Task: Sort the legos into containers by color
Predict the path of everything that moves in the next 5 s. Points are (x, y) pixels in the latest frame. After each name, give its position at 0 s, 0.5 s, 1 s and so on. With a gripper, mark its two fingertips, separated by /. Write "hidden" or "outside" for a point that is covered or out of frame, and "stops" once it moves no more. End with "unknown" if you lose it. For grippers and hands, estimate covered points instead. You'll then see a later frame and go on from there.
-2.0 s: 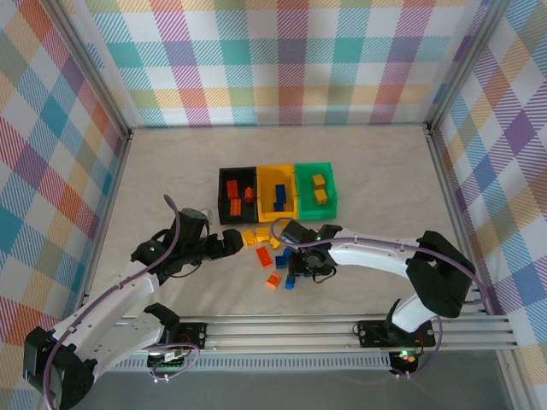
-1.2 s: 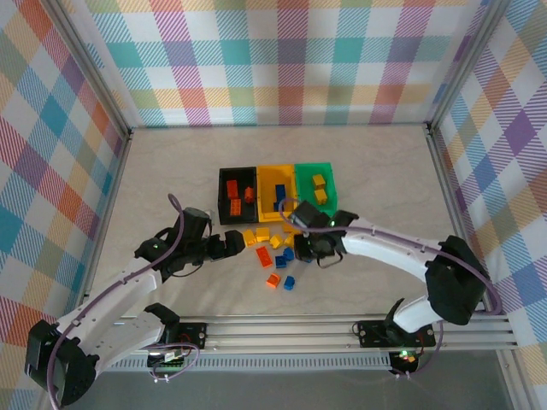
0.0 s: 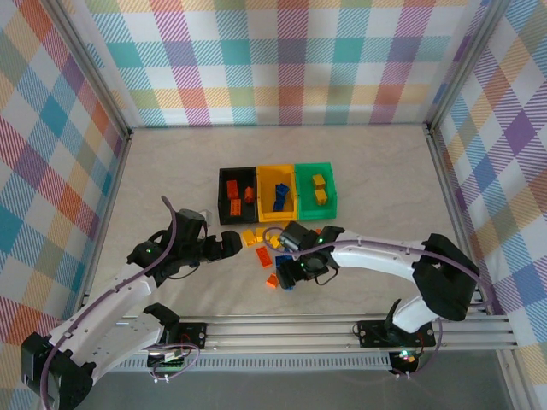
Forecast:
small blue lego brick: (290, 283) hidden hidden hidden (273, 197) stops
small orange lego brick: (273, 281) (273, 281) (273, 281) (273, 281) (273, 281) (273, 281) (272, 281) (261, 255) (243, 209) (250, 210) (250, 210)
robot's left gripper: (210, 250)/(237, 242) (210, 250)/(237, 242) (211, 251)/(238, 243) (216, 254)/(243, 247) (234, 265)/(262, 264) (264, 274)/(287, 283) (268, 276)/(279, 282) (245, 235)/(255, 236) (231, 201)/(247, 199) (230, 199)/(260, 193) (223, 231)/(253, 226)
robot's right gripper: (285, 280)/(307, 271) (285, 286)/(300, 279) (287, 276)/(297, 273) (271, 194)/(281, 193) (269, 192)/(290, 189) (296, 212)/(318, 210) (299, 206)/(322, 206) (300, 208)/(323, 209) (305, 221)/(327, 221) (305, 243)/(327, 243) (298, 251)/(321, 254)

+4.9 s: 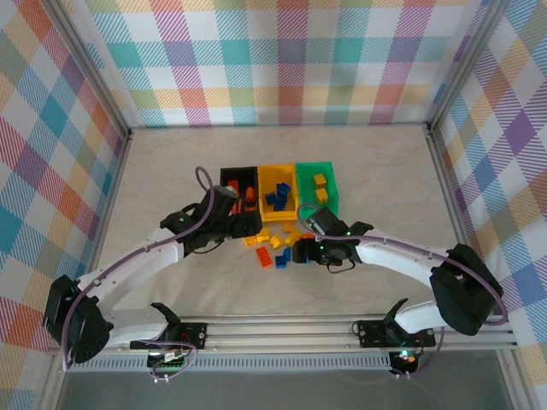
larger blue lego brick: (306, 255) (307, 255) hidden hidden (282, 196) stops
long orange lego brick: (264, 256) (264, 256) (264, 256) (264, 256) (264, 256) (264, 256) (258, 256) hidden hidden (242, 197) (242, 197)
robot's left gripper: (226, 226)/(256, 221) (221, 234)/(250, 230) (220, 237)/(250, 232) (225, 245)/(254, 241) (242, 255)/(269, 258) (252, 256)/(273, 257) (252, 255)/(267, 256) (248, 257)/(256, 258) (235, 202)/(242, 201) (226, 196)/(247, 190) (230, 215)/(260, 210)
robot's right gripper: (298, 256)/(321, 257) (300, 253)/(318, 255) (302, 242)/(314, 242) (276, 194)/(288, 194) (283, 196)/(304, 196) (301, 216)/(322, 217) (304, 214)/(325, 215) (304, 213)/(325, 214) (306, 216)/(326, 218) (302, 231)/(323, 232) (294, 249)/(315, 247)

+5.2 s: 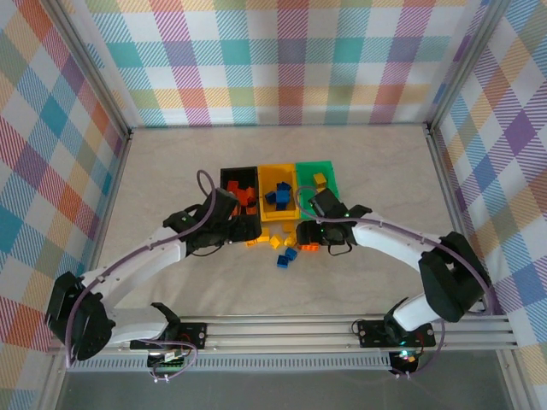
long orange lego brick: (308, 244) (308, 245) (308, 249) (309, 255) (311, 257) hidden hidden hidden hidden (244, 206) (244, 206)
robot's left gripper: (225, 233)/(255, 228) (220, 242)/(249, 236) (218, 241)/(248, 235) (217, 243)/(247, 238) (216, 245)/(246, 238) (216, 245)/(246, 239) (203, 250)/(233, 243) (200, 254)/(230, 247) (209, 254)/(237, 249) (230, 247)/(256, 246) (230, 244)/(255, 243)
robot's right gripper: (302, 237)/(324, 237) (301, 231)/(322, 231) (312, 238)/(326, 239) (297, 250)/(320, 251) (296, 257)/(319, 255) (299, 255)/(317, 253) (253, 206)/(271, 203) (229, 193)/(249, 189) (250, 201)/(271, 197) (283, 217)/(304, 214) (284, 211)/(305, 209)

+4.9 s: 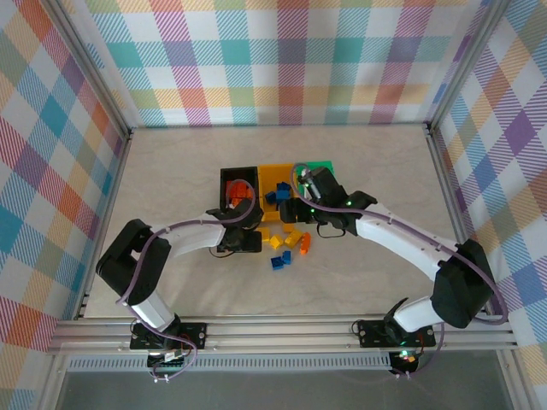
robot's left gripper: (230, 245)/(254, 245) (232, 239)/(253, 239) (237, 235)/(249, 235) (243, 239)/(255, 240) (295, 193)/(306, 194) (304, 187)/(326, 190) (263, 212)/(294, 215) (223, 244)/(253, 241) (210, 247)/(239, 241) (202, 249)/(232, 241) (199, 253)/(229, 245)
robot's right gripper: (284, 211)/(305, 210) (284, 210)/(305, 208) (287, 211)/(308, 210) (301, 212)/(322, 213) (319, 219)/(340, 221) (320, 222)/(342, 224) (305, 241)/(326, 241) (300, 245)/(319, 245) (304, 242)/(313, 242) (275, 214)/(282, 212) (237, 188)/(246, 186)

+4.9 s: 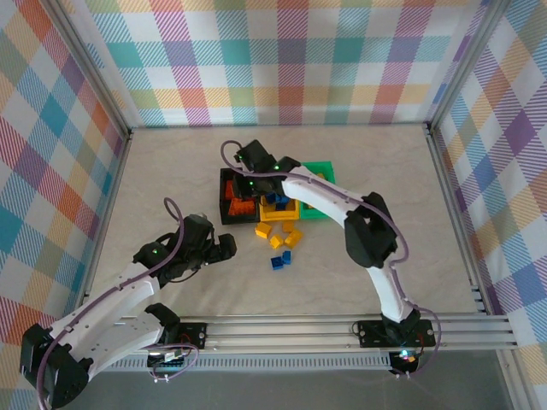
small blue lego brick: (277, 263) (277, 263) (277, 263) hidden hidden hidden hidden (268, 182) stops
robot's left gripper: (199, 252)/(229, 244) (204, 255)/(234, 249) (248, 259)/(274, 261) (263, 264)/(283, 268) (266, 261)/(276, 264) (268, 224)/(278, 225) (277, 185)/(288, 185) (256, 196)/(284, 196) (220, 243)/(250, 239) (216, 248)/(245, 243) (216, 247)/(245, 242)
robot's right gripper: (238, 189)/(245, 188) (243, 193)/(264, 189) (292, 221)/(316, 219) (306, 218)/(330, 218) (307, 216)/(330, 216) (307, 217)/(330, 218) (310, 227)/(333, 228) (293, 246)/(316, 244) (276, 255)/(297, 252) (284, 255)/(294, 254) (281, 222)/(287, 221)

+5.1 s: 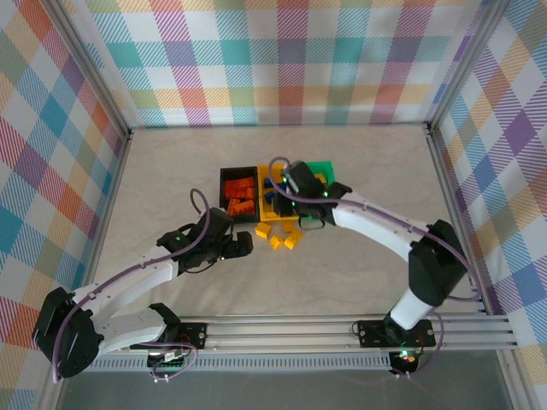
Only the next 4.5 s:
yellow lego brick: (263, 230) hidden hidden hidden hidden hidden hidden (239, 190) hidden (239, 191)
robot's left gripper: (216, 247)/(246, 242) (225, 246)/(254, 244) (245, 231)/(271, 232) (250, 227)/(270, 229) (251, 234)/(263, 235) (236, 190)/(249, 188) (229, 186)/(254, 181) (219, 207)/(248, 200) (190, 224)/(220, 214) (185, 231)/(214, 220)
robot's right gripper: (277, 205)/(284, 205) (268, 188)/(286, 187) (289, 204)/(310, 203) (297, 207)/(318, 207) (299, 206)/(319, 207) (299, 212)/(320, 212) (300, 222)/(321, 223) (295, 234)/(316, 234) (252, 206)/(267, 203) (227, 185)/(241, 182)

